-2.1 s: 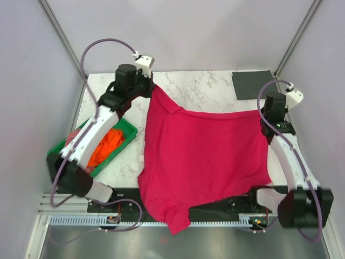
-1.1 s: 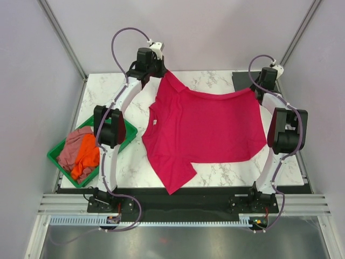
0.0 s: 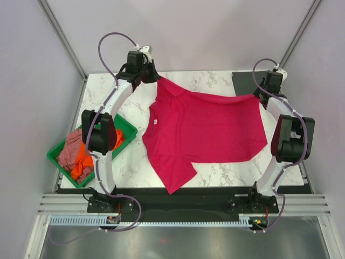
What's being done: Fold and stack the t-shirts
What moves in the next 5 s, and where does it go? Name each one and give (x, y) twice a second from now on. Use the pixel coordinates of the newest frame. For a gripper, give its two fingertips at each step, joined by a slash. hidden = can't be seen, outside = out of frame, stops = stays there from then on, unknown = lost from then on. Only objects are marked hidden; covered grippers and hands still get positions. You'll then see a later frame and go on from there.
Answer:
crimson t-shirt: (198, 130) (198, 131) (198, 134) (198, 136) (198, 137) (198, 137) (198, 138) (198, 138) (199, 136) stops
robot's left gripper: (160, 78)/(160, 78) (157, 78)/(157, 78) (155, 95)/(155, 95) (155, 116)/(155, 116) (154, 123)/(154, 123) (153, 131)/(153, 131) (151, 130)/(157, 127) (165, 104)/(170, 102) (159, 106)/(162, 105) (161, 97)/(167, 94) (164, 121)/(170, 119)
robot's right gripper: (258, 92)/(258, 92) (257, 95)/(257, 95) (261, 100)/(261, 100) (259, 110)/(259, 110) (260, 112)/(260, 112) (262, 115)/(262, 115) (263, 113)/(265, 114) (250, 110)/(252, 111) (258, 109)/(259, 110) (265, 105)/(268, 107) (254, 131)/(258, 133)

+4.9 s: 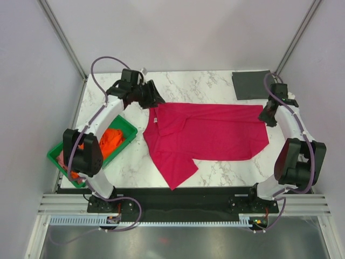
robot's left gripper: (159, 106)/(165, 103) (165, 148)/(172, 146) (163, 151)/(170, 148) (163, 151)/(170, 148) (165, 147)/(172, 144) (167, 147)/(173, 144) (165, 150)/(172, 147) (163, 149)/(171, 147) (161, 149)/(169, 146) (157, 166)/(164, 164) (155, 158)/(163, 155)
robot's right gripper: (262, 121)/(266, 124) (247, 140)/(250, 141) (257, 150)/(260, 151) (255, 144)/(261, 148) (252, 139)/(258, 141) (256, 143)/(256, 143) (264, 158)/(264, 158) (270, 159)/(274, 164) (261, 140)/(262, 141) (265, 154)/(266, 155) (263, 134)/(268, 138)

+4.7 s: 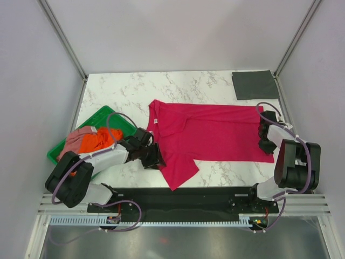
robot's left gripper: (159, 168)/(165, 165) (145, 120)/(152, 117) (144, 98)/(147, 96) (146, 107)/(149, 104) (150, 107)/(150, 106) (154, 107)/(154, 107) (150, 108)/(150, 108) (147, 107)/(147, 107) (146, 107)/(146, 107) (140, 105)/(146, 100) (154, 103)/(159, 99)
robot's right gripper: (267, 153)/(269, 154) (225, 111)/(232, 114) (173, 110)/(178, 111) (158, 101)/(164, 101) (156, 101)/(160, 102) (157, 98)/(157, 98) (162, 102)/(162, 102) (157, 101)/(157, 101) (154, 100)/(156, 99) (157, 92)/(163, 91) (173, 119)/(179, 120)

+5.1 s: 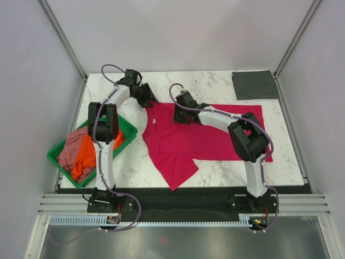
robot's left gripper: (154, 106)/(158, 102) (152, 105)/(152, 105) (149, 106)/(152, 103) (148, 102)/(153, 99) (151, 100)/(151, 100) (149, 100)/(149, 100) (141, 98)/(146, 94) (159, 123)/(164, 122) (160, 131)/(166, 129) (163, 131)/(163, 131) (160, 130)/(162, 129)
robot's right gripper: (174, 121)/(180, 121) (177, 124)/(182, 124) (179, 124)/(182, 124) (181, 122)/(183, 123) (189, 103)/(191, 103) (200, 103)/(200, 103) (195, 99)/(198, 100) (182, 121)/(186, 121) (182, 125)/(185, 125) (180, 123)/(182, 123) (182, 124)/(182, 124)

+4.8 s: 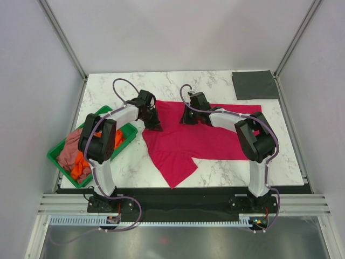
robot's left gripper: (162, 130)/(162, 130) (158, 133)/(162, 131) (160, 133)/(161, 132) (160, 132)/(160, 132) (160, 131)/(162, 130) (160, 129)/(162, 128) (161, 128)/(161, 128) (161, 133)/(161, 133) (165, 139)/(165, 139) (166, 139)/(166, 139) (168, 143)/(168, 143)
robot's right gripper: (181, 122)/(181, 122) (181, 125)/(183, 125) (181, 126)/(183, 126) (182, 126)/(182, 126) (181, 126)/(181, 126) (181, 126)/(181, 126) (182, 124)/(182, 124) (183, 125)/(183, 125) (185, 127)/(185, 127) (186, 127)/(186, 127) (187, 128)/(187, 128)

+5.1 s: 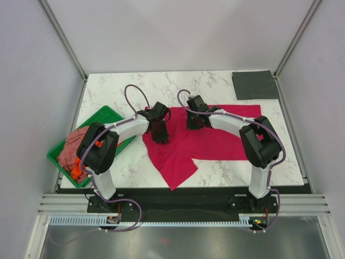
robot's left gripper: (166, 143)/(168, 142) (157, 107)/(162, 105) (157, 106)/(161, 104) (155, 98)/(160, 96) (146, 95)/(153, 94) (149, 107)/(150, 107) (149, 101)/(149, 101) (144, 98)/(152, 97) (152, 125)/(160, 124) (165, 174)/(173, 175) (169, 183)/(176, 186)
robot's right gripper: (188, 128)/(188, 128) (195, 123)/(199, 123) (210, 108)/(212, 108) (211, 102)/(214, 103) (206, 99)/(208, 99) (189, 104)/(191, 104) (194, 103)/(196, 103) (194, 101)/(199, 102) (200, 98)/(212, 101) (210, 113)/(223, 116) (218, 115)/(230, 119)

